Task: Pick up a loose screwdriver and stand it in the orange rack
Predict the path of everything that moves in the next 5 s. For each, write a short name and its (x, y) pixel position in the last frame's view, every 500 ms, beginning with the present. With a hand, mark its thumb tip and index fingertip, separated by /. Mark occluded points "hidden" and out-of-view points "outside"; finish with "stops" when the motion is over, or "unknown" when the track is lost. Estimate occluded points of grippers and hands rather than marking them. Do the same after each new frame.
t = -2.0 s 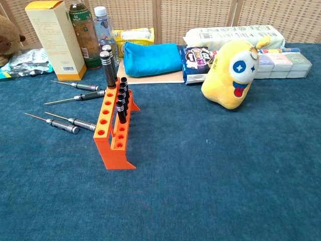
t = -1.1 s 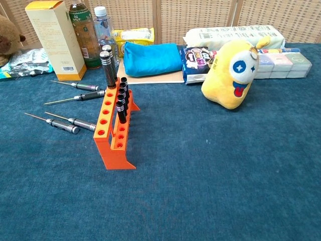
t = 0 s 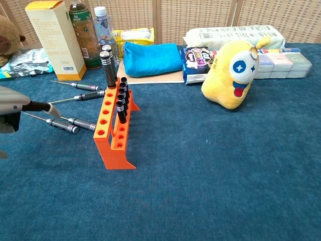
black screwdriver with copper shaft: (57, 124) (57, 124) (57, 124) (57, 124) (55, 124) (48, 125) (47, 126) (47, 126) (46, 126) (41, 127) (41, 127)
five-fingered robot hand: (7, 157)/(60, 117) (25, 165)/(77, 127) (32, 167)/(81, 130) (36, 168)/(84, 131) (32, 165)/(79, 130) (15, 166)/(66, 130) (5, 163)/(59, 126) (16, 160)/(65, 122) (18, 164)/(68, 128) (8, 170)/(61, 133) (7, 160)/(60, 123)

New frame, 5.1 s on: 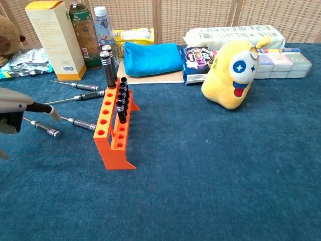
five-fingered robot hand: (8, 158)/(60, 120) (14, 159)/(63, 123) (21, 145)/(50, 129) (30, 139)/(53, 128) (37, 137)/(58, 127) (40, 137)/(60, 127) (41, 138)/(62, 129) (42, 138)/(62, 129) (45, 139)/(65, 131) (47, 139)/(65, 131) (48, 137)/(65, 132)

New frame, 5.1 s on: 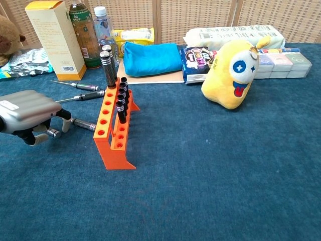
black screwdriver with copper shaft: (41, 127) (41, 127) (40, 126) (41, 126) (42, 126) (42, 126) (43, 125) (47, 126) (45, 118) (43, 109) (31, 101)
five-fingered robot hand: (48, 137)/(65, 132) (47, 134)/(63, 131) (45, 134)/(61, 132) (43, 133)/(58, 131) (42, 138)/(58, 132) (45, 140)/(60, 134) (44, 141)/(59, 134) (43, 140)/(55, 138) (38, 131)/(50, 129) (31, 120)/(43, 117) (14, 99)/(27, 96)

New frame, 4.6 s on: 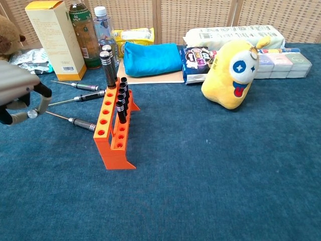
black screwdriver with copper shaft: (41, 108) (29, 99) (21, 89) (24, 69) (43, 47) (66, 35) (77, 39) (76, 44) (75, 45) (78, 49) (85, 55)
five-fingered robot hand: (28, 115)/(40, 112) (10, 94)/(24, 92) (0, 74)/(10, 72) (0, 48)/(10, 47) (14, 22)/(29, 18) (38, 10)/(53, 3) (51, 14)/(66, 8) (51, 19)/(66, 14) (50, 20)/(66, 15) (54, 24)/(69, 19) (63, 30)/(77, 25)

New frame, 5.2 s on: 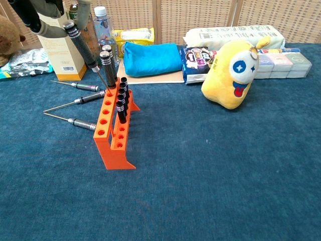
black screwdriver with copper shaft: (87, 57) (95, 64) (104, 70) (110, 79) (114, 82) (114, 82) (114, 82) (114, 82) (110, 82) stops
five-fingered robot hand: (67, 33)/(81, 28) (78, 43)/(91, 39) (90, 48)/(103, 45) (89, 50)/(106, 44) (90, 34)/(107, 26) (112, 50)/(134, 43) (109, 63)/(130, 59) (111, 62)/(131, 58) (101, 61)/(121, 58) (97, 57)/(118, 54) (100, 55)/(120, 50)

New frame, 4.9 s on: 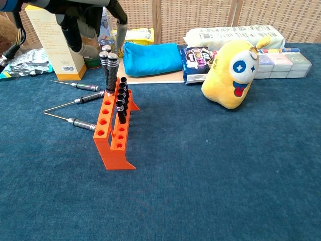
five-fingered robot hand: (98, 54)/(118, 49) (107, 60)/(127, 56) (101, 60)/(122, 57) (94, 60)/(115, 57) (88, 53)/(110, 50) (94, 58)/(114, 55) (93, 61)/(113, 57) (85, 55)/(106, 51) (82, 53)/(104, 49) (85, 55)/(106, 52) (84, 55)/(105, 52)

